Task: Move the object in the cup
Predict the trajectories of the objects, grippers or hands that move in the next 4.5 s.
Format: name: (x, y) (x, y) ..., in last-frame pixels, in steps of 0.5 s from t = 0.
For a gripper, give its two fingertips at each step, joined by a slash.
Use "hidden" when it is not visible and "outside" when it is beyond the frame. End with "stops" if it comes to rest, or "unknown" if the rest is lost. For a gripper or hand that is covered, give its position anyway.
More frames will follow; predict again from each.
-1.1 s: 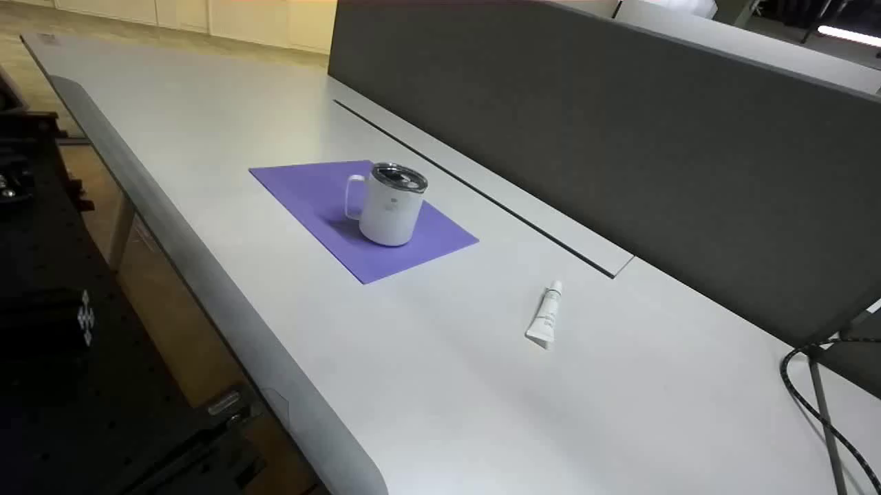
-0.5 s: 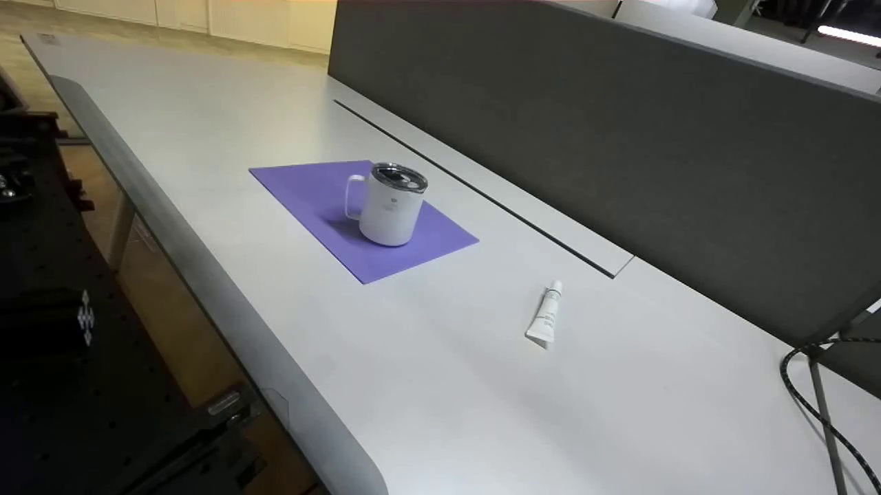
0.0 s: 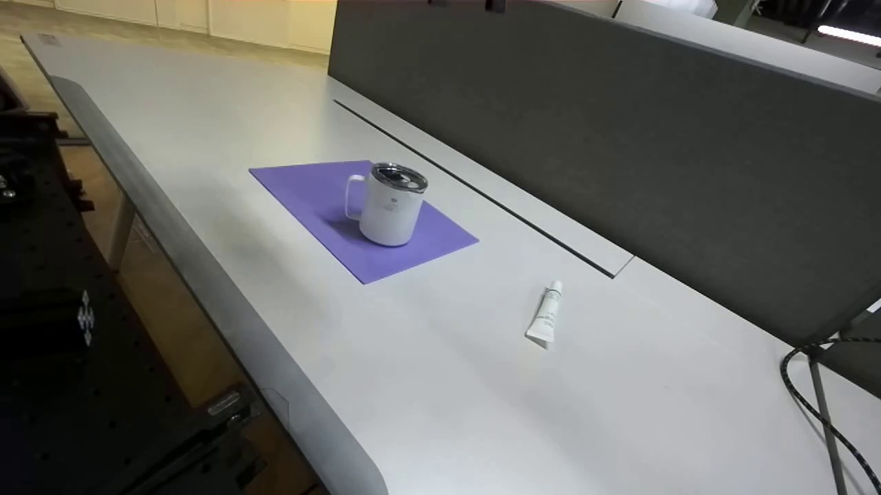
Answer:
black robot gripper: (438, 4)/(494, 11) (426, 100)/(447, 106) (402, 129)/(404, 131) (398, 140)/(398, 143) (396, 162)/(395, 165) (395, 173)/(394, 176) (396, 175)/(396, 178) (399, 177)/(399, 180) (398, 177)/(399, 180) (419, 141)/(427, 145)

